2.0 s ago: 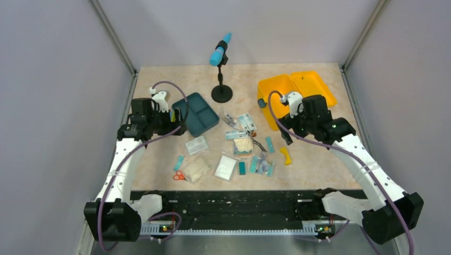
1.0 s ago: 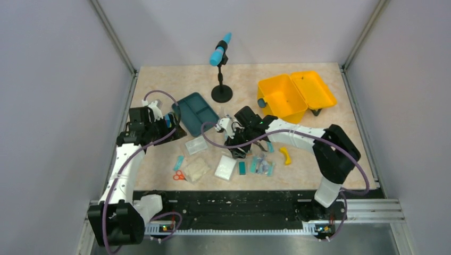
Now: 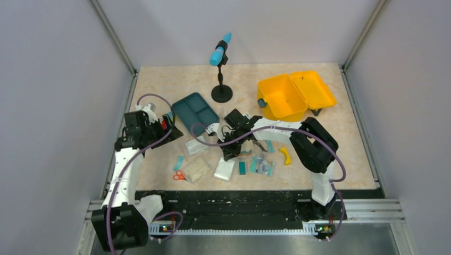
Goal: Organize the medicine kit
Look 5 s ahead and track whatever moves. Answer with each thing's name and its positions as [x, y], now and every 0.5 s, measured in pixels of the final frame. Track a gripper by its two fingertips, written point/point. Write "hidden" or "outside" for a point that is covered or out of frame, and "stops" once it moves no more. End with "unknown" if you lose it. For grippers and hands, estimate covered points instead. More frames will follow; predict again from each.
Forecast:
white gauze pad packet: [225, 169] [224, 146] [274, 94] [278, 89] [276, 93] [275, 97] stops
robot's left gripper: [167, 140]/[182, 134] [171, 141]/[184, 134] [171, 138]/[184, 132] [173, 139]/[186, 134] [172, 139]/[186, 134] [171, 139]/[184, 135] [168, 140]/[182, 136] [181, 147]/[191, 146] [189, 160]/[198, 164] [193, 163]/[193, 163] [195, 158]/[199, 160]
robot's right gripper: [225, 159]/[225, 159] [227, 135]/[227, 134] [285, 81]/[285, 81] [287, 82]/[287, 82] [280, 88]/[281, 88] [280, 92]/[282, 91] [278, 90]/[284, 88] [277, 82]/[290, 79] [282, 95]/[295, 92] [283, 96]/[296, 92] [282, 100]/[295, 96]

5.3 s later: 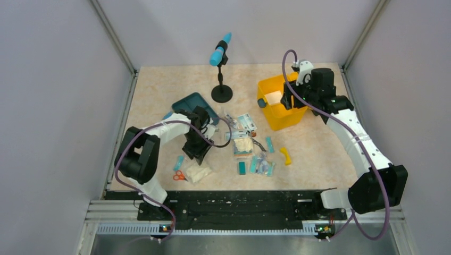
bag of beige gloves: [198, 172] [200, 171] [213, 154] [223, 141] [228, 133] [243, 121] [261, 104] [275, 93] [276, 95] stops
robot's left gripper: [193, 159]/[200, 164] [197, 164]/[197, 164] [210, 142]/[210, 142] [220, 131]/[220, 131] [222, 126]/[222, 126] [203, 110]/[215, 122] [203, 127]/[213, 137] [199, 131]/[209, 141] [195, 130]/[205, 140] [194, 129]/[204, 139] [192, 139]/[200, 148]
robot's right gripper: [282, 100]/[295, 96] [282, 105]/[295, 100] [266, 113]/[277, 106] [235, 126]/[241, 116] [231, 126]/[231, 125] [264, 98]/[265, 98] [286, 82]/[287, 82] [276, 91]/[277, 91] [277, 96]/[280, 95] [275, 92]/[283, 92] [273, 81]/[281, 79]

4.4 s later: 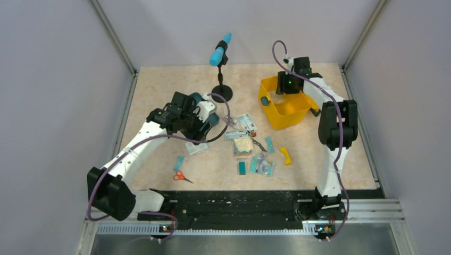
clear flat dressing packet: [197, 145] [197, 145] [195, 146] [203, 139] [213, 129] [223, 128] [226, 132] [228, 133] [252, 115] [274, 103] [277, 103]
robot's left gripper: [194, 130]/[204, 140] [192, 136]/[201, 145] [193, 143]/[199, 151] [199, 147]/[199, 147] [210, 135]/[210, 135] [222, 131]/[222, 131] [224, 131]/[224, 131] [225, 130]/[225, 131] [212, 113]/[219, 117] [207, 118]/[214, 123] [202, 122]/[210, 128]
robot's right gripper: [276, 93]/[285, 92] [271, 81]/[279, 79] [276, 93]/[285, 91] [278, 95]/[286, 93] [271, 101]/[277, 97] [246, 120]/[246, 110] [240, 134]/[237, 124] [232, 127]/[232, 127] [263, 122]/[263, 122] [283, 89]/[284, 89] [282, 103]/[282, 103]

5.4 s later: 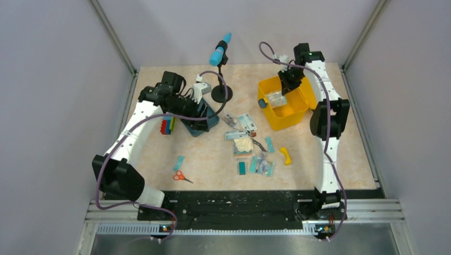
bag of cotton swabs: [243, 146] [243, 146] [243, 146] [243, 146] [243, 145] [244, 143] [245, 142] [253, 143] [260, 143] [263, 135] [271, 113]
blue and white sachets: [236, 135] [236, 135] [236, 135] [236, 135] [234, 135] [231, 135] [228, 135] [224, 137] [220, 139] stops
robot's left gripper: [202, 123]/[209, 129] [199, 124]/[206, 129] [196, 129]/[204, 135] [196, 131]/[203, 137] [193, 136]/[201, 141] [185, 135]/[194, 137] stops
robot's right gripper: [283, 95]/[283, 95] [278, 94]/[282, 92] [275, 85]/[290, 77] [253, 135]/[258, 127] [250, 143]/[255, 135] [247, 141]/[249, 138] [247, 133]/[247, 133] [254, 119]/[254, 119] [258, 140]/[262, 132] [258, 141]/[260, 135] [258, 129]/[258, 128]

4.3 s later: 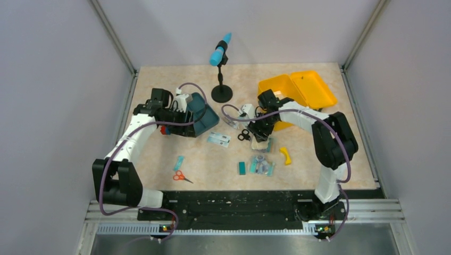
bag of cotton swabs: [261, 143] [269, 121] [276, 99] [279, 93] [277, 96] [276, 96] [276, 97] [276, 97] hidden [276, 97] hidden
small clear bag of ampoules: [230, 120] [230, 120] [230, 120] [230, 120] [230, 120] [230, 120] [230, 120] [231, 119] [235, 116] [276, 94] [279, 100]
robot's left gripper: [187, 133]/[196, 135] [187, 133]/[196, 135] [188, 133]/[197, 135] [187, 132]/[196, 134] [186, 132]/[195, 135] [187, 132]/[195, 134] [177, 130]/[189, 134] [168, 129]/[182, 132] [169, 124]/[183, 127] [177, 121]/[189, 125] [177, 120]/[188, 124]
robot's right gripper: [258, 141]/[261, 133] [259, 137]/[259, 136] [271, 94]/[272, 94] [280, 90]/[280, 90] [276, 92]/[283, 90] [260, 77]/[269, 72] [231, 116]/[237, 109] [229, 120]/[235, 112] [233, 113]/[233, 113] [275, 85]/[275, 84] [276, 91]/[276, 91]

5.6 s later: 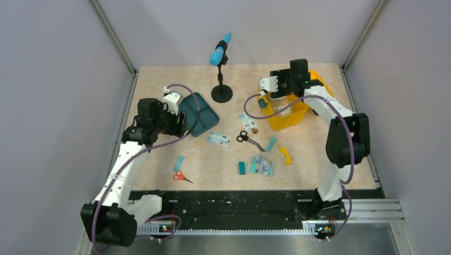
teal-edged bag of wipes: [262, 167] [262, 167] [262, 166] [263, 164] [264, 160] [274, 103] [277, 97] stops
small clear tape packet: [260, 159] [260, 159] [260, 159] [261, 158] [261, 156] [259, 148] [259, 148] [259, 148] [259, 148] [258, 147] [256, 144]
robot's left gripper: [176, 122]/[188, 127] [181, 126]/[192, 130] [183, 129]/[193, 133] [182, 132]/[192, 136] [182, 131]/[192, 135] [182, 130]/[192, 134] [180, 128]/[190, 131] [177, 129]/[190, 133] [182, 129]/[193, 132] [181, 125]/[193, 127] [180, 124]/[192, 126]
robot's right gripper: [280, 87]/[279, 74] [262, 124]/[263, 112] [270, 163]/[271, 154] [265, 166]/[266, 158] [266, 157]/[266, 157] [277, 102]/[277, 102] [284, 97]/[284, 97] [278, 91]/[288, 88] [258, 131]/[265, 120] [259, 147]/[264, 137] [259, 142]/[259, 141]

